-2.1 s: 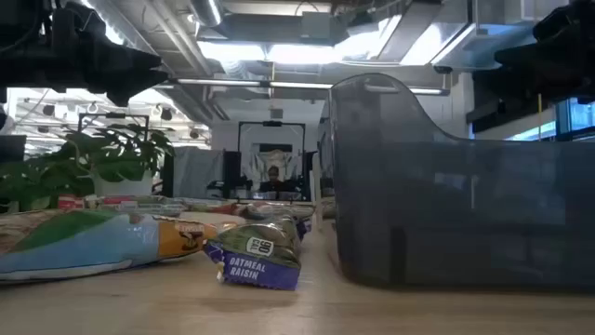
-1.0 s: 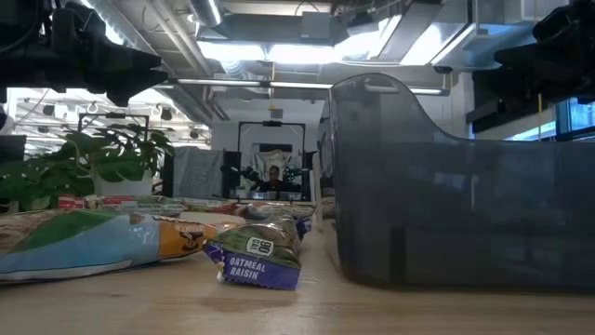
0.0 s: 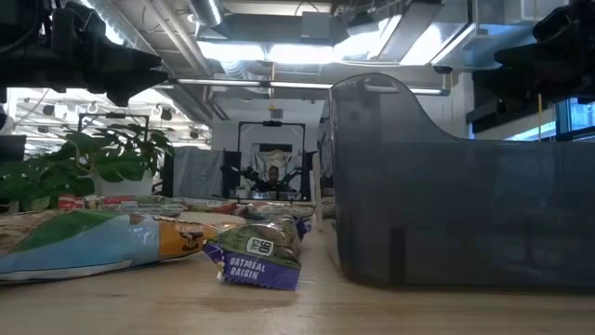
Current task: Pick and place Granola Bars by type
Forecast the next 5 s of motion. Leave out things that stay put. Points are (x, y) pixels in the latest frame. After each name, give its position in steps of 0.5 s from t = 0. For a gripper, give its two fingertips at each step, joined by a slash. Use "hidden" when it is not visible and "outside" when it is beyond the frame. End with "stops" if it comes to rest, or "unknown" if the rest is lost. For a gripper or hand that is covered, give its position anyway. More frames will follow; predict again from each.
robot's right gripper: (495, 58)/(474, 76) (495, 58)/(474, 76) (495, 58)/(474, 76) (480, 38)/(467, 54) (473, 58)/(463, 71) (464, 72)/(461, 82) (462, 81)/(461, 89) (462, 84)/(463, 95) (465, 93)/(471, 103) (524, 139)/(535, 143) (532, 168)/(542, 166)

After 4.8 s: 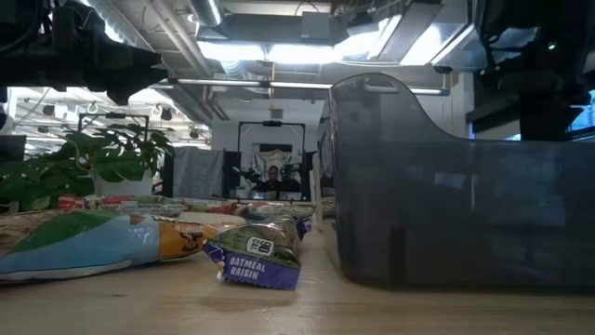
robot's left gripper: (168, 75)/(162, 61) (168, 75)/(162, 61) (168, 75)/(162, 62) (168, 75)/(162, 61) (168, 75)/(162, 62) (168, 75)/(162, 62) (169, 78)/(163, 65) (169, 78)/(163, 65) (169, 78)/(163, 65) (169, 77)/(163, 64) (183, 65)/(184, 51)
robot's right gripper: (527, 157)/(538, 156) (525, 184)/(532, 180) (522, 204)/(528, 198) (538, 224)/(542, 215) (545, 227)/(546, 223) (565, 218)/(565, 214) (512, 169)/(512, 167) (375, 113)/(377, 113) (363, 163)/(365, 162) (365, 178)/(369, 174) (388, 100)/(395, 102)

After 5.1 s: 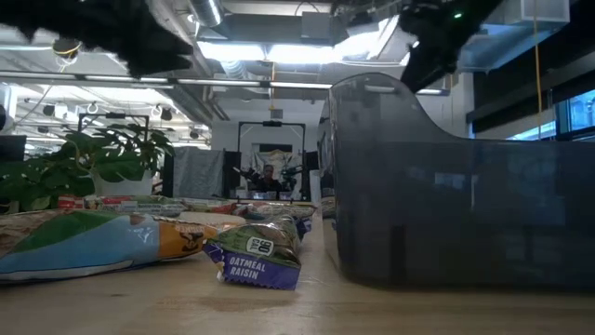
red-ended granola bar: (206, 207) (206, 207) (206, 207) (206, 207) (206, 207) (206, 207) (212, 199) (248, 157) (315, 115) (354, 129) (377, 137)
robot's left gripper: (195, 67)/(198, 56) (245, 128)/(248, 129) (239, 191)/(240, 193) (206, 187)/(206, 190) (192, 204)/(193, 208) (185, 213)/(185, 216) (191, 213)/(191, 214) (248, 157)/(248, 157) (336, 113)/(336, 111) (373, 147)/(375, 145) (375, 167)/(377, 166)
robot's right gripper: (398, 93)/(404, 97) (416, 103)/(421, 109) (423, 108)/(427, 116) (424, 110)/(428, 117) (424, 110)/(428, 117) (424, 110)/(428, 117) (423, 101)/(427, 109) (434, 107)/(438, 115) (434, 107)/(438, 115) (439, 110)/(443, 117) (440, 111)/(443, 118)

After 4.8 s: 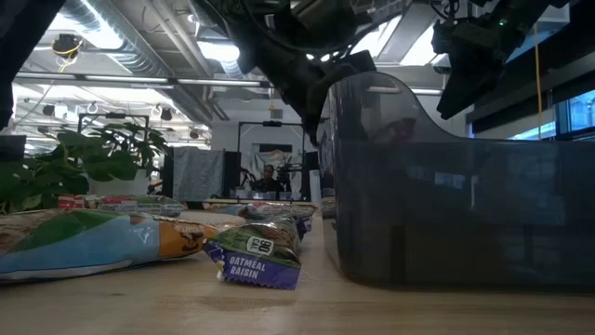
oatmeal raisin granola bar: (258, 251) (258, 251) (258, 251) (258, 251) (258, 251) (258, 251) (261, 247) (265, 241) (269, 233) (252, 199) (270, 74)
robot's left gripper: (374, 167)/(376, 166) (379, 163)/(382, 161) (359, 109)/(362, 98) (291, 96)/(296, 70) (260, 130)/(275, 111) (272, 190)/(290, 178) (276, 233)/(297, 224) (232, 262)/(251, 259) (255, 255)/(269, 252) (253, 237)/(256, 236) (269, 71)/(269, 68)

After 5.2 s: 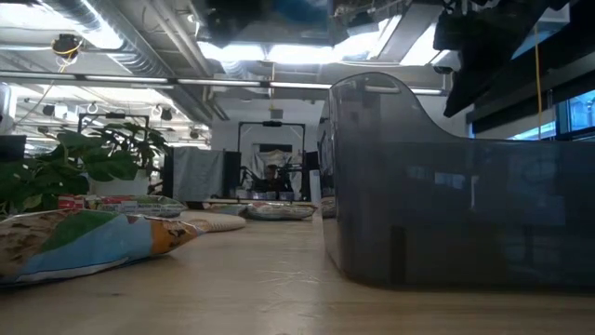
oatmeal raisin granola bar: (288, 4) (378, 51) (452, 93) (464, 130) (483, 202) stops
robot's left gripper: (304, 19)/(304, 15) (383, 38)/(383, 35) (451, 109)/(451, 107) (452, 122)/(453, 120) (451, 124)/(454, 118) (405, 77)/(402, 69) (354, 66)/(357, 63) (321, 83)/(324, 80) (308, 86)/(310, 84) (302, 81)/(302, 78) (274, 94)/(278, 97)
robot's right gripper: (449, 105)/(447, 115) (447, 74)/(447, 87) (509, 78)/(510, 93) (575, 115)/(584, 125) outside outside outside outside outside outside outside

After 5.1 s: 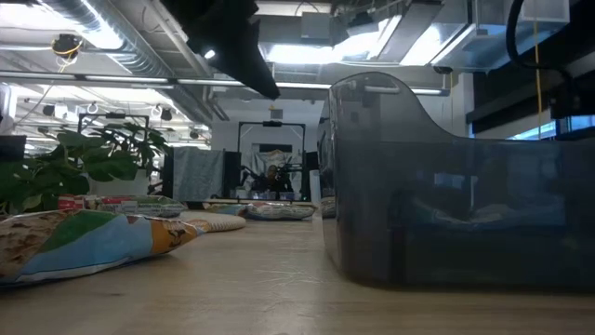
red-ended granola bar: hidden (502, 125) (457, 93) (418, 99) hidden hidden hidden hidden hidden hidden hidden
robot's left gripper: (273, 92)/(277, 96) (264, 99)/(266, 105) (264, 103)/(266, 110) (249, 99)/(253, 104) (275, 106)/(277, 109) (289, 125)/(292, 125) (291, 130)/(294, 129) (289, 132)/(292, 132) (281, 139)/(282, 140) (280, 139)/(283, 140) (268, 151)/(277, 153)
robot's right gripper: outside (504, 134)/(509, 135) (455, 101)/(458, 100) (411, 102)/(412, 102) (404, 107)/(403, 110) (404, 151)/(400, 153) (413, 175)/(408, 177) (412, 156)/(403, 161) (432, 106)/(422, 115) stops

